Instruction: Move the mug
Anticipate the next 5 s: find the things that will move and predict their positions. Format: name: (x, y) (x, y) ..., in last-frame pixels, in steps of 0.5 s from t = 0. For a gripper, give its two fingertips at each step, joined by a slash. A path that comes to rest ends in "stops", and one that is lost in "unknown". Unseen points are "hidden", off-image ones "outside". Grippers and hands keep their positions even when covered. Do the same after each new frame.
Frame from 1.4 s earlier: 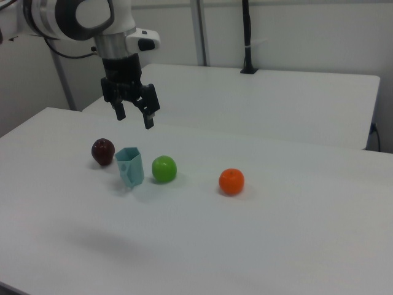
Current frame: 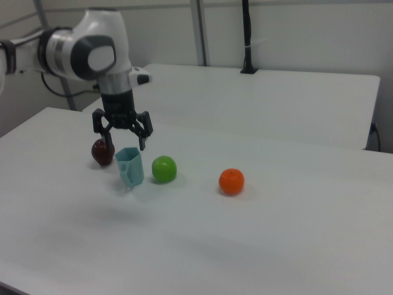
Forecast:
light blue mug: (130, 167) (130, 167) (130, 167) (130, 167) (130, 167) (132, 158) (142, 142) (156, 129) (173, 148) (189, 166) (190, 169)
gripper: (143, 149)/(113, 147) (146, 163)/(117, 163) (139, 176)/(114, 177) (136, 182)/(121, 184) (133, 182)/(126, 183) (133, 179)/(126, 180) (140, 154)/(133, 154) (155, 148)/(148, 147) (182, 169)/(175, 168) (184, 185)/(177, 184) (186, 191)/(179, 190)

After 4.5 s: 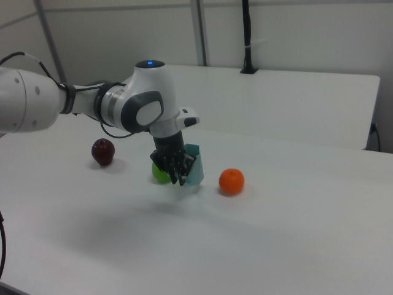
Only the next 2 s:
light blue mug: (189, 165) (190, 169) (191, 172) (192, 175) (192, 176)
gripper: (184, 184)/(177, 183) (185, 191)/(179, 190) (187, 195)/(179, 193) (196, 190)/(171, 185) (185, 158)/(159, 152)

